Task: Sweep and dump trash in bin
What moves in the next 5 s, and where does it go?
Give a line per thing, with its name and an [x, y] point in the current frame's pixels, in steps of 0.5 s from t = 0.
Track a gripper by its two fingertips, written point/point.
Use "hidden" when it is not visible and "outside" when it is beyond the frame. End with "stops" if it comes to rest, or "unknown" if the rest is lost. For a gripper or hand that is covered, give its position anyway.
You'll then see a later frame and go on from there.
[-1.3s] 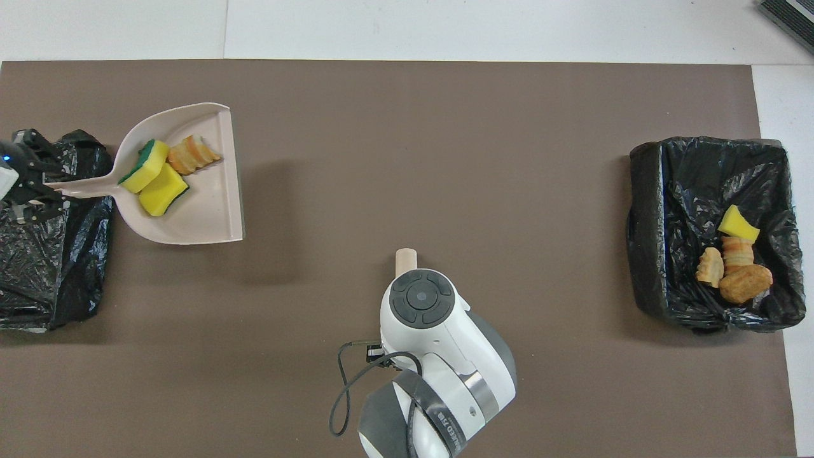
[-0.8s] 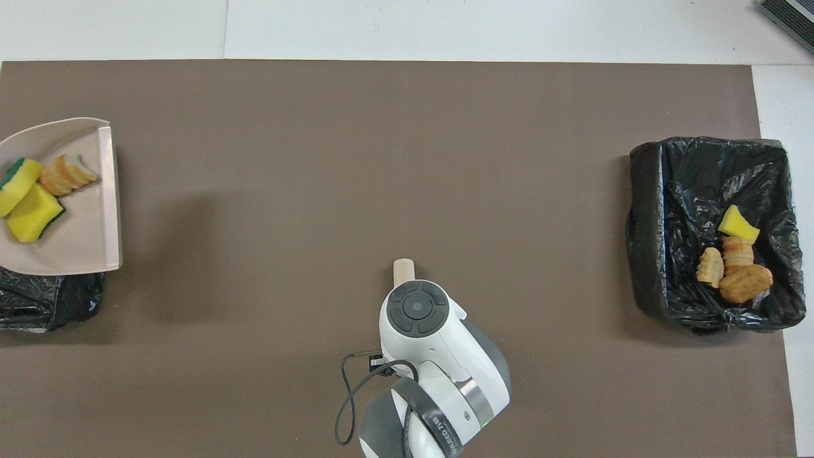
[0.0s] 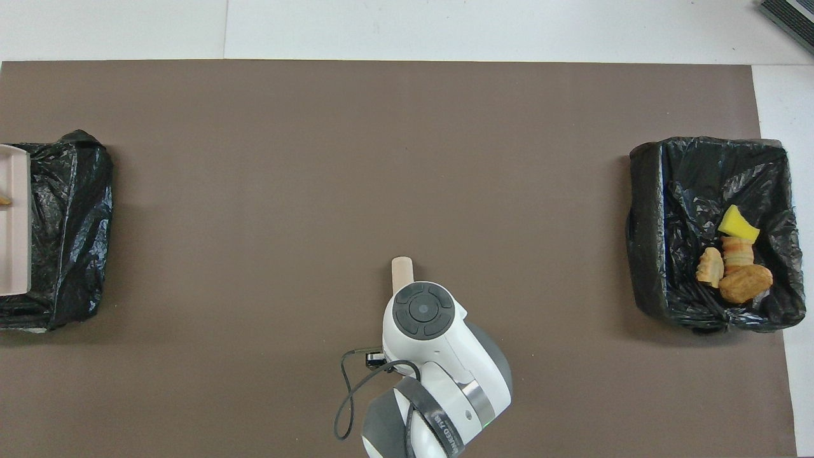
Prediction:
beige dustpan: [8, 219] hidden hidden hidden [4, 177] [51, 217] [157, 211] [264, 204] [320, 193] [374, 183] [400, 177]
golden croissant piece: [3, 201] hidden [12, 208] [37, 233] [38, 234] hidden hidden hidden hidden [38, 234] [38, 234]
robot's left gripper: outside outside outside outside outside outside [67, 256]/[59, 237] [189, 270]/[176, 255] [296, 269]/[279, 259] [374, 246]/[358, 241] [393, 239]/[376, 236]
robot's right gripper: [421, 367]/[392, 368] [457, 314]/[407, 312] [579, 239]/[524, 235] [686, 207]/[620, 200] [786, 212]/[708, 201] outside/[760, 220] outside/[748, 235] [811, 233]/[737, 225] stops

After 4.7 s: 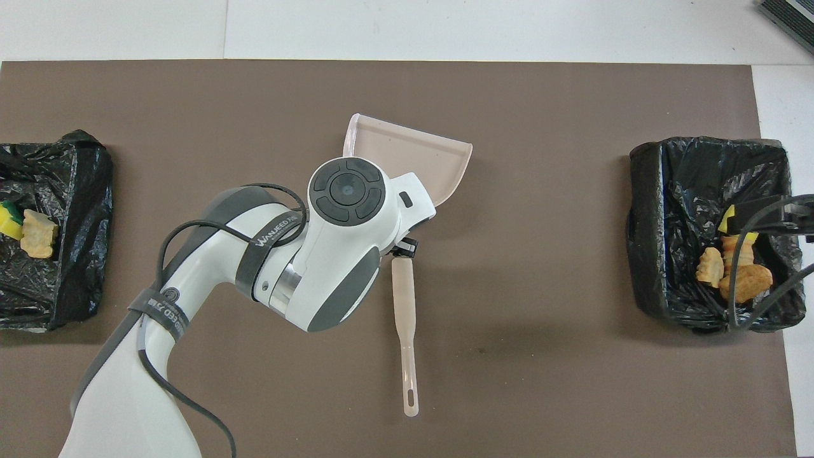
robot's left gripper: [384, 246]/[368, 241] [401, 235]/[385, 233] [410, 225]/[376, 224] [391, 217]/[340, 220] [314, 193]/[262, 193] [207, 181]/[155, 174] [161, 180]/[107, 172] [109, 193]/[44, 189] [88, 212]/[18, 207] [90, 222]/[20, 216] [87, 221]/[16, 216]

